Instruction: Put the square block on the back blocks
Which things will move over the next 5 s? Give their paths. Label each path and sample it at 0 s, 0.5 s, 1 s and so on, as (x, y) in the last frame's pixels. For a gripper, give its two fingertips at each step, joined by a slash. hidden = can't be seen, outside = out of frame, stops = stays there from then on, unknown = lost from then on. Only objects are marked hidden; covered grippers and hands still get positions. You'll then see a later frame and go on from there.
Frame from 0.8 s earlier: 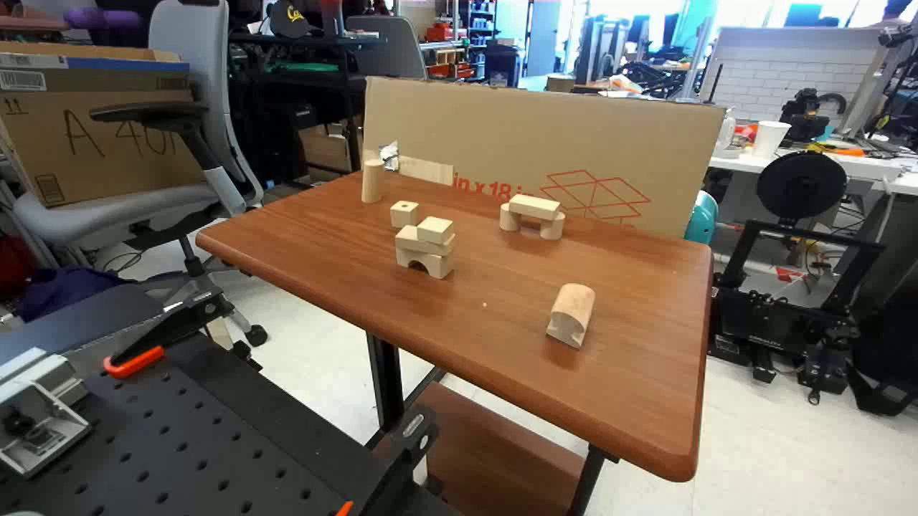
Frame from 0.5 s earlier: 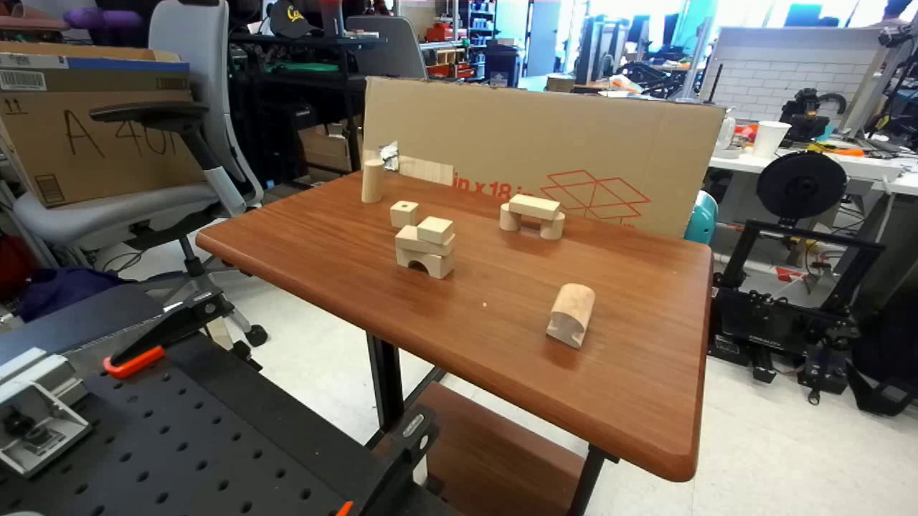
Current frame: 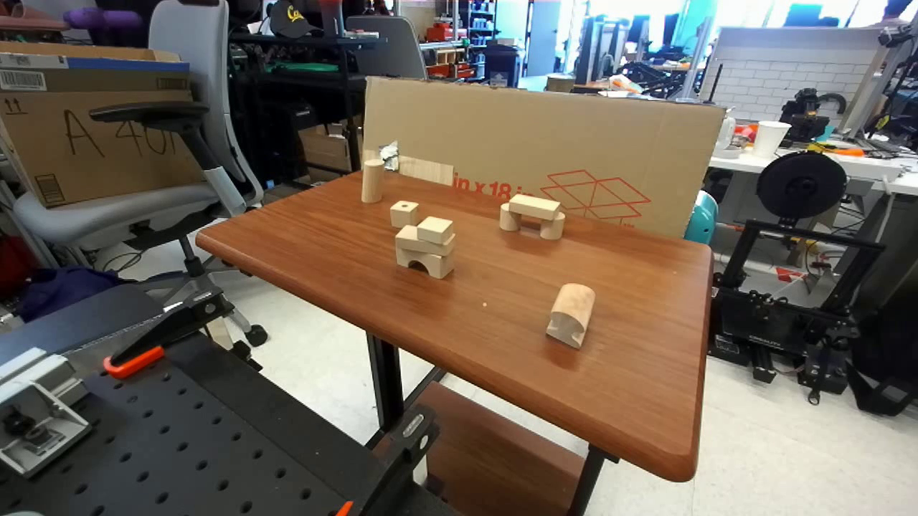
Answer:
square wooden block with hole: (406, 215) (406, 215) (406, 215) (406, 215) (406, 215) (406, 215) (406, 215) (406, 215) (414, 209) (431, 168) (460, 154)
gripper: outside/(203, 1) (342, 13)/(276, 16) (375, 75)/(316, 68) (408, 137)/(355, 129) (418, 174)/(369, 164) (418, 192)/(369, 183) (430, 208)/(382, 199) (430, 220)/(392, 213) (424, 217)/(406, 214) (443, 169)/(424, 167) (476, 148)/(456, 146)

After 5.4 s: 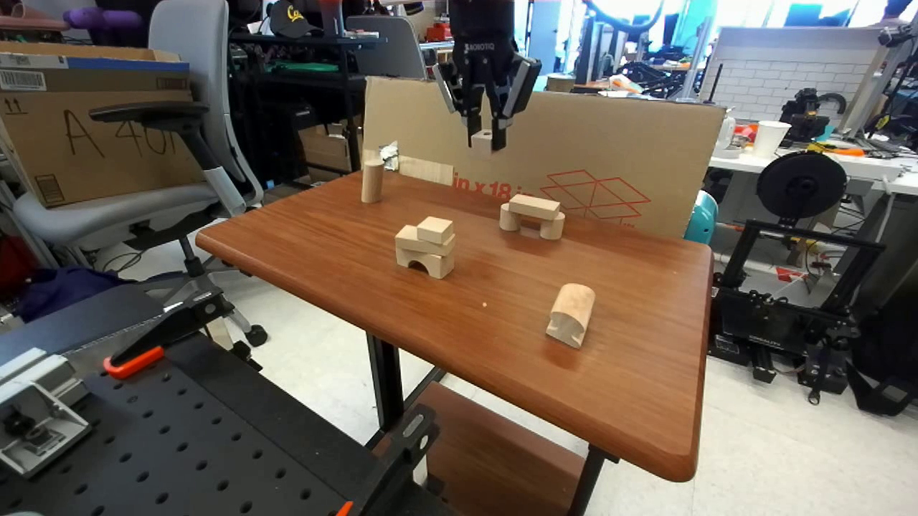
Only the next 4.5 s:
square wooden block with hole: (483, 142) (516, 150) (521, 165) (524, 178) (526, 184) (529, 187) (532, 189) (536, 190) stops
gripper: (498, 150)/(478, 147) (530, 156)/(508, 154) (538, 170)/(516, 168) (537, 185)/(515, 182) (539, 191)/(518, 188) (543, 191)/(521, 189) (548, 192)/(526, 189) (548, 198)/(526, 195) (556, 194)/(526, 190) (583, 154)/(520, 151)

